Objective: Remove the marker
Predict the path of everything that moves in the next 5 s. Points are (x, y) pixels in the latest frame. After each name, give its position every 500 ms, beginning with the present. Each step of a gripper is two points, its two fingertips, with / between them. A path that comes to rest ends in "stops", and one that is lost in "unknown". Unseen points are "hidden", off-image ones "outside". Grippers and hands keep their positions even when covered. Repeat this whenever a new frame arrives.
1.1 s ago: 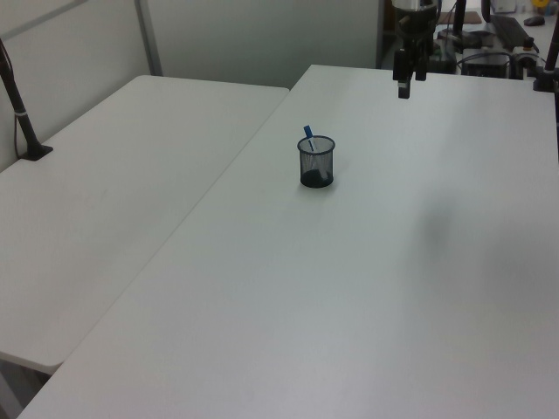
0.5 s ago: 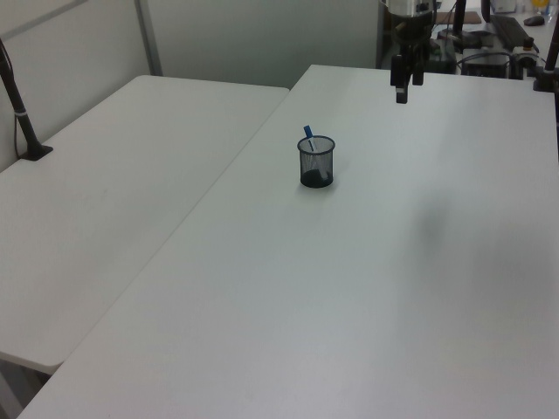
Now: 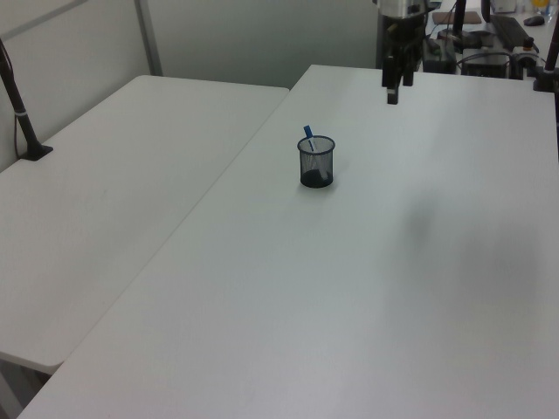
blue and white marker: (316, 153) (316, 153) (316, 153) (316, 153) (316, 153) (316, 153) (314, 146) (306, 115) (320, 104) (366, 145) (391, 190)
gripper: (406, 86)/(392, 103) (361, 98)/(344, 112) (330, 103)/(307, 113) (321, 112)/(299, 121) (313, 121)/(296, 128) (308, 130)/(299, 135) (303, 126)/(299, 128) (292, 96)/(288, 97) (302, 58)/(298, 59) (352, 137)/(350, 140) (365, 180)/(364, 184)

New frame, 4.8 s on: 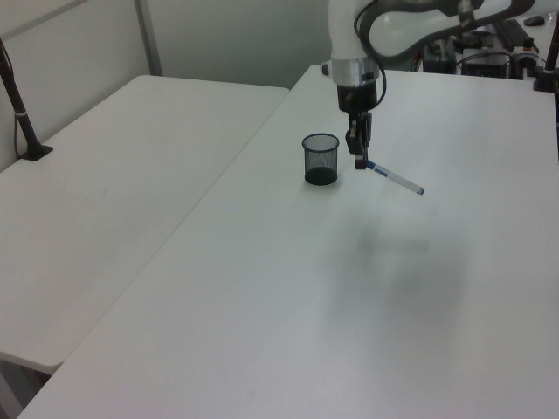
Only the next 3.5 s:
blue and white marker: (392, 176) (390, 210) (388, 236) (386, 241) (387, 237) stops
gripper: (362, 165)/(360, 168) (366, 192)/(364, 196) (355, 230)/(354, 236) (352, 221)/(347, 235) (368, 127)/(355, 145) (406, 60)/(391, 73) (411, 56)/(395, 68) unknown

